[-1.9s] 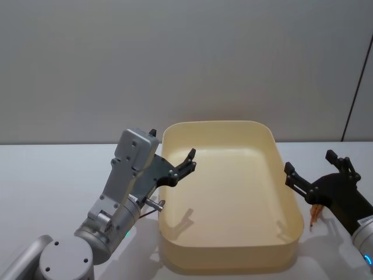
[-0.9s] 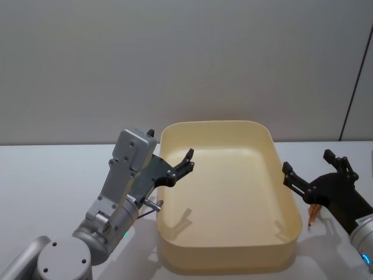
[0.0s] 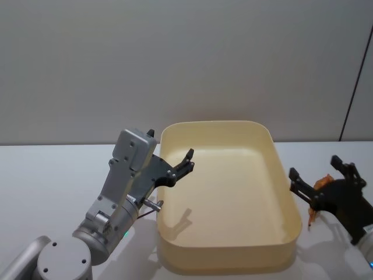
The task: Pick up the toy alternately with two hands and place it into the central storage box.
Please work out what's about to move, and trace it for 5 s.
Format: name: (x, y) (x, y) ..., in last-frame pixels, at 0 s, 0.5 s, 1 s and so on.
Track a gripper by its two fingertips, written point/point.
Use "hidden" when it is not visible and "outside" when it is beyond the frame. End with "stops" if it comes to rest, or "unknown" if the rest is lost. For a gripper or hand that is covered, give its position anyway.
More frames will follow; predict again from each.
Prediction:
black toy panther: (355, 219) (355, 219) (355, 219) (355, 219) (357, 219) (355, 210) (342, 173) (326, 138) (270, 131) (240, 151) (215, 175)
robot's right gripper: (292, 169)/(331, 156) (320, 184)/(364, 175) (336, 197)/outside (340, 209)/outside (345, 214)/outside (353, 212)/(368, 210) (348, 180)/(362, 178) (323, 134)/(336, 131) (265, 125)/(277, 121) (234, 137)/(249, 131) (218, 144)/(248, 131)

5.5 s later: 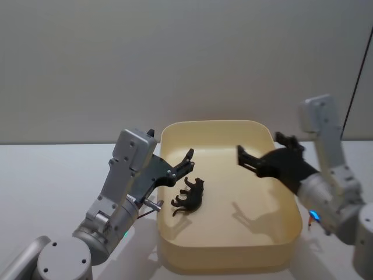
orange toy tiger: (319, 196) (319, 196) (319, 196) (319, 196) (319, 196) (319, 195) (312, 191) (315, 168) (306, 126) (274, 101) (248, 107)
robot's right gripper: (240, 147)/(276, 134) (292, 158)/(332, 146) (315, 177)/(356, 167) (316, 187)/(355, 178) (306, 192)/(343, 184) (299, 195)/(329, 188) (304, 194)/(317, 191) (309, 172)/(321, 169) (302, 129)/(315, 126) (269, 100)/(281, 97) (240, 110)/(251, 106)

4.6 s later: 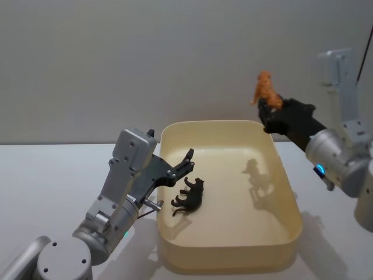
orange toy tiger: (267, 96) (243, 109) (235, 181) (237, 195) stops
robot's left gripper: (150, 133)/(187, 151) (150, 133)/(187, 151) (150, 133)/(187, 151) (150, 133)/(187, 151) (148, 136)/(185, 155) (120, 156)/(157, 171) (86, 173)/(124, 181) (88, 178)/(124, 187) (102, 174)/(136, 185) (98, 182)/(131, 192) (100, 187)/(125, 194)
robot's right gripper: (262, 99)/(273, 96) (238, 113)/(248, 110) (224, 122)/(248, 115) (232, 122)/(267, 113) (257, 120)/(293, 111) (265, 119)/(301, 111) (267, 119)/(304, 111) stops

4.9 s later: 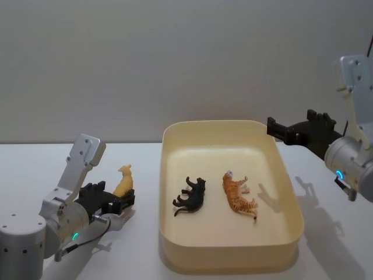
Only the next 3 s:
yellow toy lioness: (124, 187) (120, 179) (121, 170) (136, 155) (152, 140) (165, 136) (179, 139)
robot's left gripper: (99, 186)/(127, 194) (106, 190)/(118, 193) (108, 172)/(120, 176) (127, 154)/(138, 159) (143, 145)/(154, 150) (154, 140)/(165, 145) (169, 143)/(179, 148)

